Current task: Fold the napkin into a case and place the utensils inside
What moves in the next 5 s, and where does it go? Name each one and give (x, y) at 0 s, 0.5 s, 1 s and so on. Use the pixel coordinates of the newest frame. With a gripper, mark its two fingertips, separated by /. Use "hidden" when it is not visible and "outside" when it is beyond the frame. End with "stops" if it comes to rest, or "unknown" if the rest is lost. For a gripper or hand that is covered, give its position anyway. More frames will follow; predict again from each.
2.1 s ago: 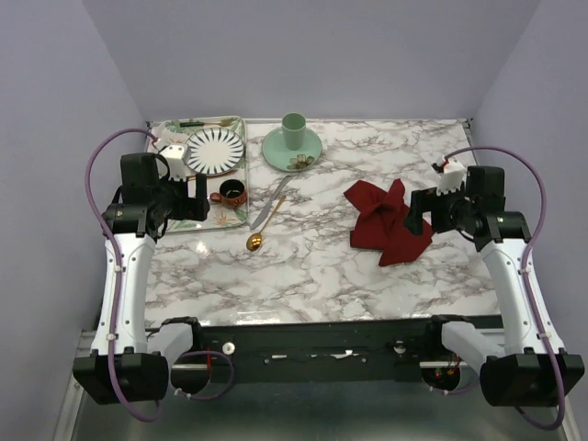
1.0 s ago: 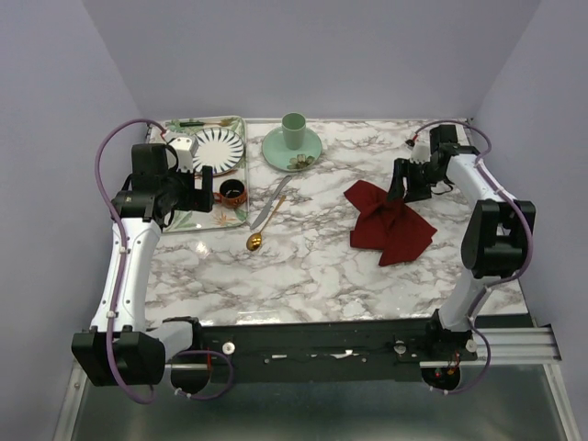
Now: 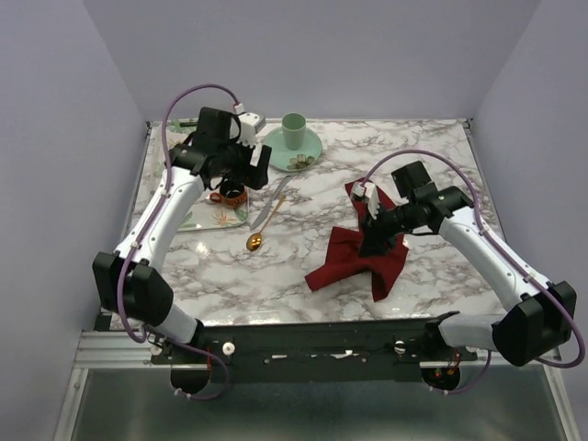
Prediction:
dark red cloth napkin: (364, 247) (361, 252) (359, 255) (359, 255) (359, 255) (359, 253) (351, 254) (334, 270) (323, 274) (321, 268) (345, 211)
robot's left gripper: (241, 170)/(267, 181) (305, 171)/(321, 180) (335, 176)/(350, 184) (338, 183)/(353, 190) (349, 184)/(356, 187) (354, 177)/(354, 177) (368, 187)/(368, 187) (264, 290)/(264, 290) (262, 291)/(262, 291) (261, 258)/(261, 258) (268, 181)/(268, 181)
robot's right gripper: (359, 254)/(362, 245) (388, 230)/(403, 224) (398, 214)/(415, 212) (403, 206)/(419, 205) (405, 206)/(421, 206) (409, 202)/(425, 201) (415, 197)/(432, 195) (372, 223)/(384, 214) (344, 256)/(355, 245) (353, 236)/(353, 236) (368, 215)/(368, 215)

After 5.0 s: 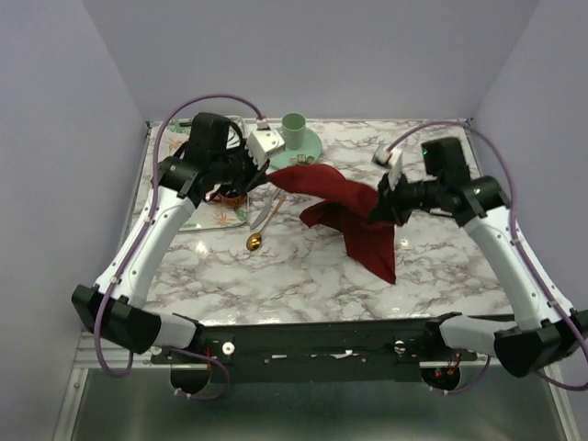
dark red cloth napkin: (345, 210) (328, 249) (324, 256) (324, 256) (327, 255) (332, 252) (345, 211) (353, 214) (356, 239) (355, 240) (355, 234)
robot's left gripper: (268, 181)/(268, 181) (245, 263)/(245, 263) (246, 263)/(246, 263) (248, 260)/(248, 260) (249, 260)/(249, 260) (254, 242)/(254, 242) (240, 154)/(240, 154) (196, 146)/(196, 146) (263, 136)/(263, 136) (288, 137)/(297, 144) (260, 157)/(277, 173)
robot's right gripper: (368, 216)/(368, 216) (367, 257)/(378, 241) (378, 257)/(391, 246) (379, 260)/(392, 253) (382, 260)/(390, 256) (394, 248)/(394, 248) (453, 163)/(453, 163) (556, 175)/(556, 175) (481, 141)/(481, 141) (436, 145)/(458, 138) (441, 171)/(468, 161)

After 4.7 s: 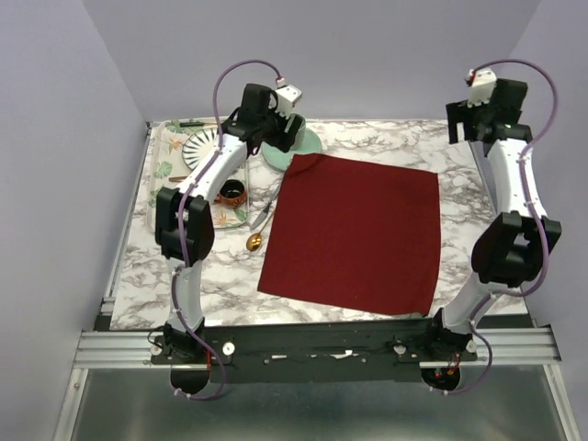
dark red cloth napkin: (355, 234) (355, 234) (355, 234) (364, 230) (367, 230) (367, 237) (366, 243) stops
robot's left gripper: (273, 129)/(292, 141) (267, 205)/(278, 221) (280, 242)/(286, 256) (279, 240)/(285, 253) (288, 244)/(292, 256) (292, 267)/(294, 277) (281, 218)/(291, 232) (281, 148)/(296, 154) (280, 143)/(294, 148) (279, 145)/(293, 149) (276, 153)/(290, 156)
robot's right gripper: (450, 132)/(481, 125) (424, 240)/(443, 231) (423, 258)/(434, 252) (432, 225)/(442, 221) (432, 236)/(444, 230) (431, 267)/(442, 260) (428, 243)/(444, 235) (434, 168)/(452, 167) (432, 157)/(449, 160) (434, 165)/(449, 168) (426, 169)/(438, 170)

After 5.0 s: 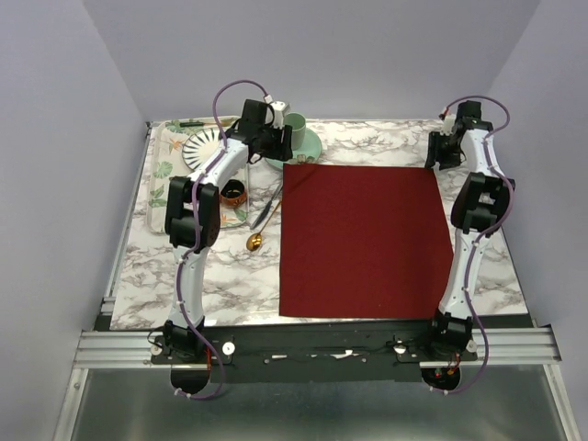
dark red cloth napkin: (366, 243) (366, 243) (367, 243) (367, 243) (367, 243) (367, 242) (366, 242) (367, 257) (365, 264) (359, 255) (357, 253)
robot's left gripper: (276, 152)/(290, 155) (274, 152)/(288, 154) (272, 150)/(285, 153) (278, 155)/(290, 159) (282, 160)/(292, 164) (288, 164)/(289, 164) (289, 167)/(289, 167) (283, 215)/(283, 215) (283, 265)/(283, 265) (273, 233)/(273, 233) (274, 226)/(274, 226)
robot's right gripper: (426, 168)/(439, 169) (427, 172)/(438, 172) (431, 171)/(431, 171) (430, 175)/(430, 175) (429, 175)/(429, 175) (428, 168)/(428, 168) (433, 163)/(433, 163) (440, 201)/(440, 201) (440, 247)/(440, 247) (436, 237)/(436, 237) (442, 228)/(442, 228)

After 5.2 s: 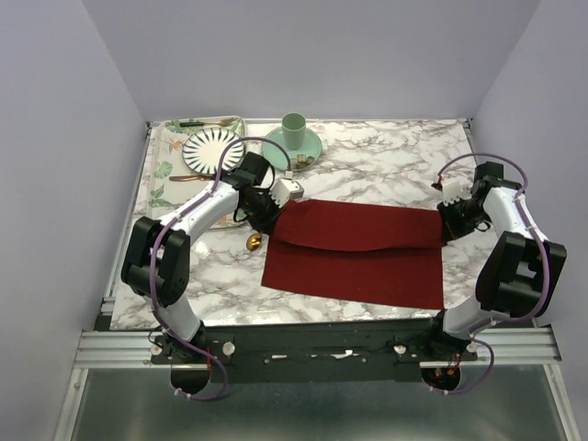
dark red cloth napkin: (357, 254) (357, 255) (367, 236) (378, 239) (381, 242) (382, 245) stops
robot's left gripper: (273, 233)/(273, 233) (274, 255)/(274, 255) (287, 240)/(287, 240) (300, 244)/(300, 244) (296, 239)/(296, 239) (292, 255)/(292, 255) (296, 258)/(296, 258) (303, 263)/(303, 263) (300, 269)/(300, 269) (301, 266)/(301, 266) (300, 264)/(300, 264)
robot's right gripper: (443, 240)/(443, 240) (438, 259)/(438, 259) (446, 233)/(446, 233) (462, 242)/(462, 242) (470, 235)/(470, 235) (463, 260)/(463, 260) (471, 254)/(471, 254) (478, 254)/(478, 254) (468, 270)/(468, 270) (474, 261)/(474, 261) (470, 271)/(470, 271)

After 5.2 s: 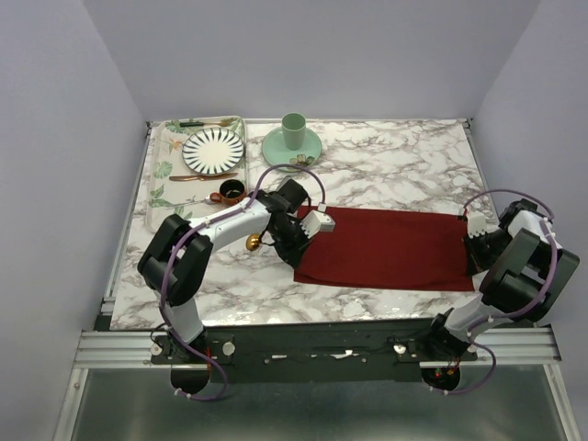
robot's left gripper: (299, 268)/(299, 268) (298, 271)/(298, 271) (299, 271)/(299, 271) (296, 266)/(299, 274) (303, 264)/(306, 269) (298, 262)/(304, 272) (318, 168)/(336, 192) (331, 196)/(349, 202) (348, 214)/(361, 206) (340, 214)/(352, 202) (331, 214)/(343, 203)
robot's right gripper: (468, 275)/(468, 275) (470, 273)/(470, 273) (471, 271)/(471, 271) (474, 262)/(486, 258) (464, 278)/(470, 277) (466, 266)/(477, 264) (454, 174)/(475, 165) (406, 182)/(417, 186) (379, 203)/(386, 217) (373, 203)/(380, 220) (362, 200)/(370, 216)

